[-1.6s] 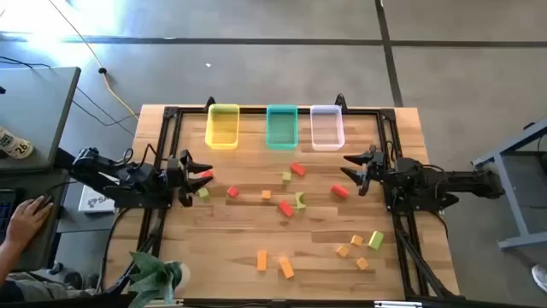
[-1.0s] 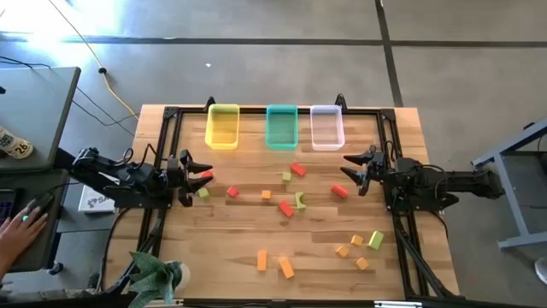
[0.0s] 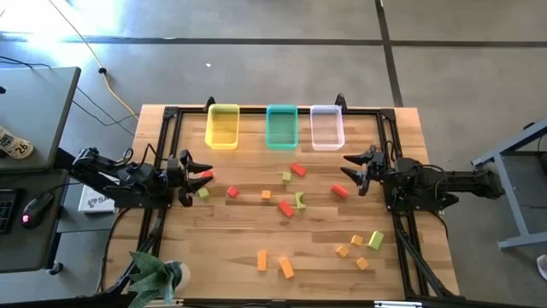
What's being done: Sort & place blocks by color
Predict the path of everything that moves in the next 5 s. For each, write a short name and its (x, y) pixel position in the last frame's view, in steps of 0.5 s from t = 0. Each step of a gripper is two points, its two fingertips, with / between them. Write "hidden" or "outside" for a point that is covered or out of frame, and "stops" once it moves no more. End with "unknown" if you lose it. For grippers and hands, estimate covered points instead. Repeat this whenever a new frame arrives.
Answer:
robot's right gripper: (341, 167)/(343, 158) (341, 167)/(343, 158) (341, 167)/(343, 158) (341, 167)/(343, 158) (341, 167)/(343, 158) (341, 166)/(343, 158) (347, 153)/(349, 147) (356, 137)/(361, 132) (360, 142)/(368, 139) (361, 175)/(372, 172) (354, 172)/(365, 168)

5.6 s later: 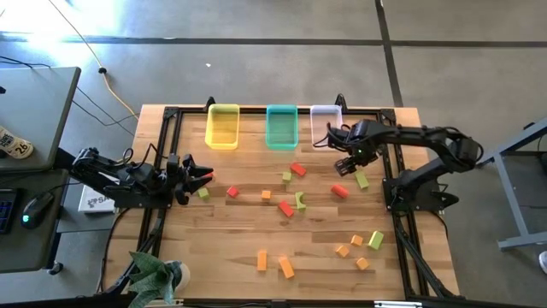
robot's left gripper: (214, 171)/(213, 178) (214, 171)/(213, 178) (214, 170)/(213, 177) (213, 168)/(213, 174) (213, 165)/(213, 171) (206, 157)/(207, 164) (200, 147)/(203, 155) (209, 150)/(214, 158) (221, 161)/(225, 168) (213, 158)/(220, 164) (202, 161)/(209, 167)
robot's right gripper: (353, 170)/(363, 165) (352, 171)/(362, 166) (358, 182)/(368, 177) (359, 185)/(367, 183) (350, 178)/(353, 177) (330, 142)/(334, 141) (324, 110)/(328, 110) (323, 120)/(326, 119) (325, 123)/(328, 122) stops

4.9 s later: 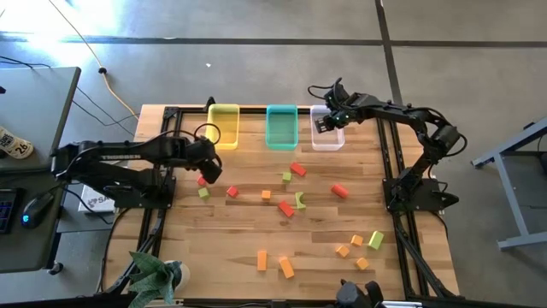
red rectangular block: (205, 178) (205, 178) (205, 178) (205, 178) (205, 178) (204, 177) (208, 167) (224, 137) hidden hidden hidden
robot's left gripper: (205, 160)/(212, 166) (197, 163)/(204, 169) (196, 171)/(203, 175) (198, 174)/(205, 179) (201, 175)/(208, 180) (203, 176)/(207, 179) (211, 169)/(214, 172) (227, 135)/(230, 138) (223, 130)/(228, 133) (223, 133)/(229, 137) (226, 132)/(233, 137)
robot's right gripper: (326, 126)/(330, 125) (322, 127)/(331, 124) (318, 129)/(325, 127) (315, 129)/(323, 127) (315, 128)/(323, 127) (311, 118)/(319, 116) (309, 110)/(317, 106) (301, 130)/(309, 125) (294, 145)/(302, 140) (289, 169)/(297, 163) (279, 174)/(284, 165)

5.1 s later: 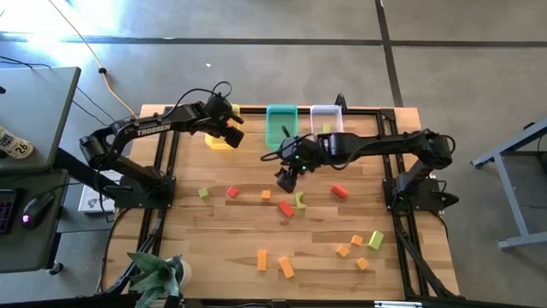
robot's left gripper: (229, 131)/(236, 136) (236, 140)/(243, 144) (230, 141)/(238, 145) (230, 140)/(237, 145) (229, 142)/(236, 148) (230, 143)/(236, 149) (233, 150)/(239, 157) (235, 163)/(242, 167) (236, 173)/(244, 177) (232, 184)/(241, 189) (227, 189)/(236, 194)
robot's right gripper: (276, 175)/(281, 166) (273, 189)/(274, 178) (268, 198)/(267, 187) (267, 202)/(266, 191) (265, 200)/(266, 196) (265, 177)/(266, 173) (275, 141)/(277, 137) (285, 126)/(287, 123) (286, 131)/(288, 127) stops

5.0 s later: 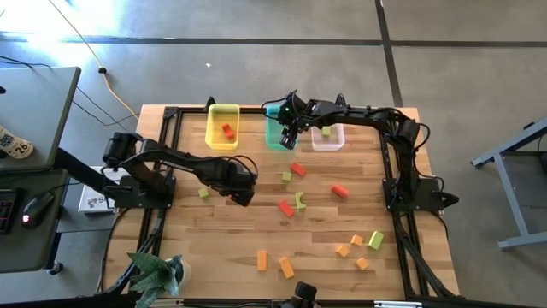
small red cube: (232, 192) hidden hidden hidden hidden hidden hidden hidden hidden (222, 139) (222, 139)
robot's left gripper: (227, 189)/(236, 194) (226, 192)/(234, 196) (231, 191)/(235, 194) (231, 165)/(235, 168) (228, 150)/(232, 153) (223, 133)/(227, 136) (222, 130)/(227, 134) (221, 130)/(228, 135) stops
robot's right gripper: (283, 134)/(286, 128) (284, 134)/(287, 128) (284, 129)/(287, 123) (290, 128)/(293, 122) (291, 149)/(294, 143) (288, 160)/(292, 154) (284, 174)/(289, 169) (300, 174)/(306, 169) (318, 180)/(324, 174) (309, 194)/(316, 190) (296, 197)/(303, 194)

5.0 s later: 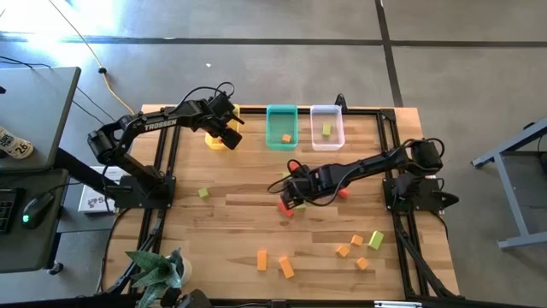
robot's left gripper: (224, 133)/(231, 138) (225, 132)/(232, 137) (225, 132)/(231, 137) (225, 131)/(232, 137) (226, 132)/(232, 138) (237, 130)/(243, 136) (252, 134)/(257, 142) (258, 150)/(263, 157) (261, 163)/(266, 170) (262, 183)/(266, 191) (258, 214)/(257, 224)
robot's right gripper: (296, 197)/(303, 194) (296, 204)/(303, 201) (299, 201)/(299, 200) (300, 179)/(300, 178) (312, 138)/(312, 138) (325, 122)/(325, 122) (324, 129)/(324, 129) (324, 130)/(325, 129) (322, 128)/(327, 123) (319, 128)/(325, 124) (313, 143)/(319, 139)

